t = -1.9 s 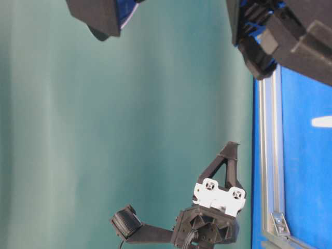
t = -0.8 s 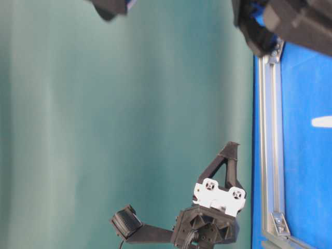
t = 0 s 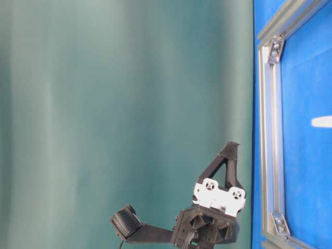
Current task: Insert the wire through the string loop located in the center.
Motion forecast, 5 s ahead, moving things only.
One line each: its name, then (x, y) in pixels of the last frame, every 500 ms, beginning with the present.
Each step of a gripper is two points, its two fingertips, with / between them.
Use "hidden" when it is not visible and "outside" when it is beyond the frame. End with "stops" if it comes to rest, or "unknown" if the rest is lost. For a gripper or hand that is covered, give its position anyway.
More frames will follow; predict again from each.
black wire with USB plug: hidden hidden (330, 71) (329, 81) (328, 83) (328, 83) (328, 83) (328, 83) (328, 86) hidden hidden
right gripper: outside (331, 44)/(331, 40) (324, 47)/(330, 44) (321, 49)/(327, 46) (320, 50)/(326, 47) (320, 50)/(326, 47) (320, 50)/(326, 47) (320, 50)/(326, 48) (321, 58)/(327, 56) (330, 100)/(331, 97) (330, 120)/(331, 117)

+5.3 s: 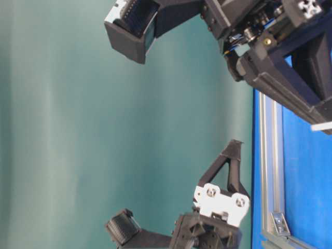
left gripper: (238, 141)/(236, 140) (268, 165)/(265, 163) (292, 179)/(287, 176) (309, 185)/(303, 182) (318, 179)/(314, 182) (326, 172)/(325, 182) (331, 169)/(331, 183) (331, 168)/(331, 180) (331, 167)/(331, 175) (331, 171)/(331, 174) (331, 172)/(331, 175)
right gripper: (330, 133)/(331, 130) (330, 133)/(331, 130) (330, 133)/(331, 130) (330, 133)/(331, 130) (331, 133)/(331, 129) (331, 133)/(331, 129) (331, 133)/(331, 129) (331, 133)/(331, 129) (331, 133)/(331, 129) (329, 132)/(331, 126) (323, 129)/(331, 118)

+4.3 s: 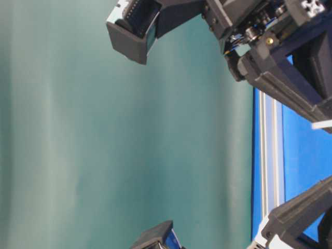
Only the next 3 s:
black wire with USB plug: hidden hidden hidden (324, 200) (323, 224) (328, 236) hidden
right gripper: (331, 133)/(331, 129) (325, 130)/(331, 121) (321, 128)/(331, 116) stops

